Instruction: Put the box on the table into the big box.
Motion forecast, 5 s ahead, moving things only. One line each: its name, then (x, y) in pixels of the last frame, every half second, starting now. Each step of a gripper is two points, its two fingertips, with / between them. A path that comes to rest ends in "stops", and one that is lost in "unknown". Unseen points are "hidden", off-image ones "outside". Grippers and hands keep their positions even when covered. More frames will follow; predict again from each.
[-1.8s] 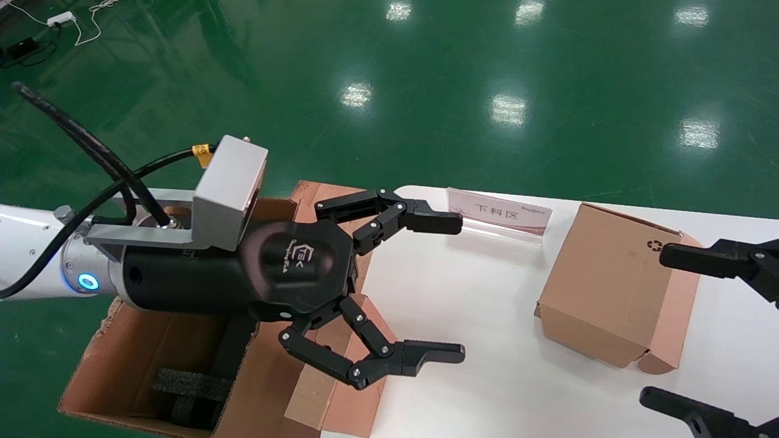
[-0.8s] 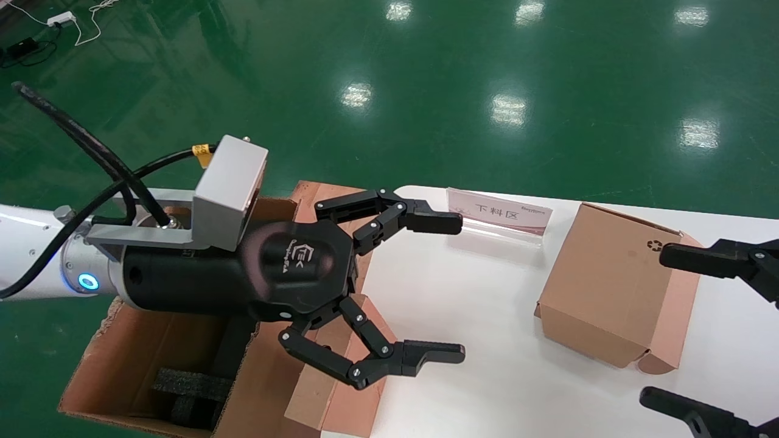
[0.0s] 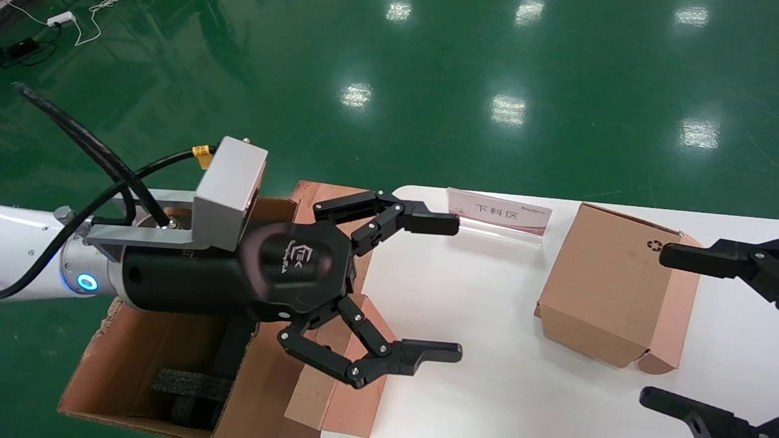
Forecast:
robot's left gripper: (437, 349)/(438, 246) (392, 344)/(389, 273) (338, 312)/(329, 258) (325, 274)/(309, 226) (329, 293)/(310, 247) (314, 327)/(296, 277) (311, 361)/(294, 308) (325, 375)/(306, 323) (342, 381)/(321, 331) (346, 392)/(324, 341) (345, 396)/(323, 345)

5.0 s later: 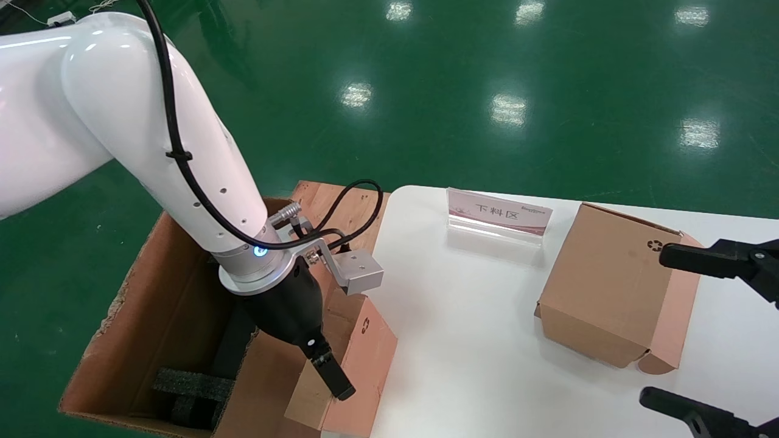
small cardboard box with round hole: (343, 364) (343, 364) (342, 363) (350, 319) (358, 276) (340, 244) (283, 231) (226, 217) (158, 236) (89, 304) (95, 289)
robot's left gripper: (345, 396)/(323, 345) (345, 396)/(323, 346) (344, 395)/(324, 347) (344, 390)/(328, 353) (353, 333)/(344, 316) (341, 153)/(333, 143) (239, 39)/(228, 28) (185, 141)/(176, 130) (146, 232)/(137, 223) (73, 295)/(61, 288) (96, 287)/(84, 281)
robot's right gripper: (742, 423)/(749, 282) (742, 422)/(749, 282) (736, 416)/(744, 284) (719, 389)/(727, 296) (706, 356)/(710, 317) (705, 339)/(706, 332) (705, 338)/(706, 332) (705, 345)/(707, 326) (714, 379)/(720, 302) (733, 411)/(741, 286) (741, 422)/(748, 282)

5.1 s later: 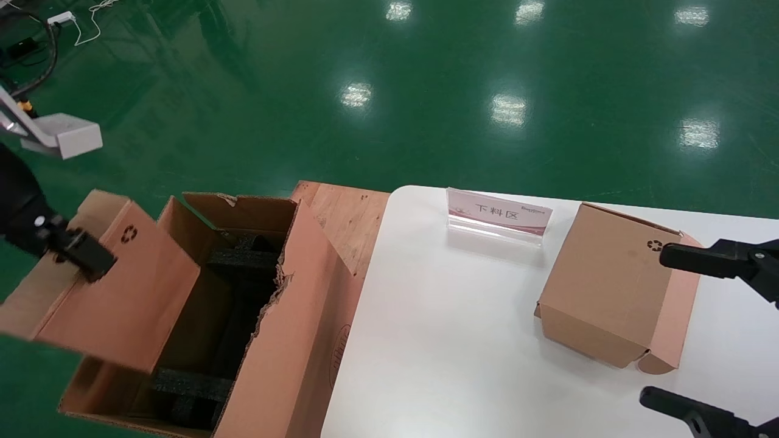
small cardboard box with round hole: (100, 282) (147, 274) (177, 284) (184, 293) (180, 299) (157, 306) (141, 311) (152, 314) (163, 315) (164, 315) (186, 322)
robot's left gripper: (104, 278)/(92, 273) (150, 273)/(140, 269) (175, 280)/(165, 276) (185, 293)/(175, 290) (180, 299)/(170, 297) (150, 308)/(141, 305) (124, 311)/(115, 307) (142, 314)/(135, 311) (157, 316)/(151, 313) stops

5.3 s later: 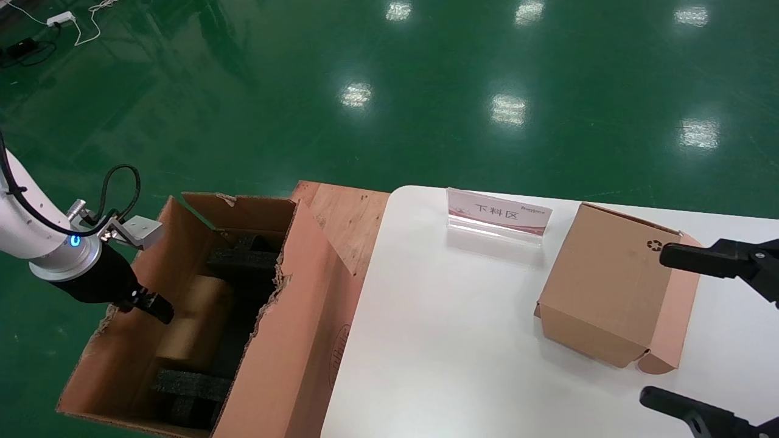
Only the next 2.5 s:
small cardboard box with round hole: (198, 326) (213, 333) stops
robot's left gripper: (165, 316)/(148, 310) (193, 291)/(163, 278) (232, 236)/(202, 217) (244, 209)/(215, 185) (276, 220)/(250, 192) (314, 231)/(292, 198)

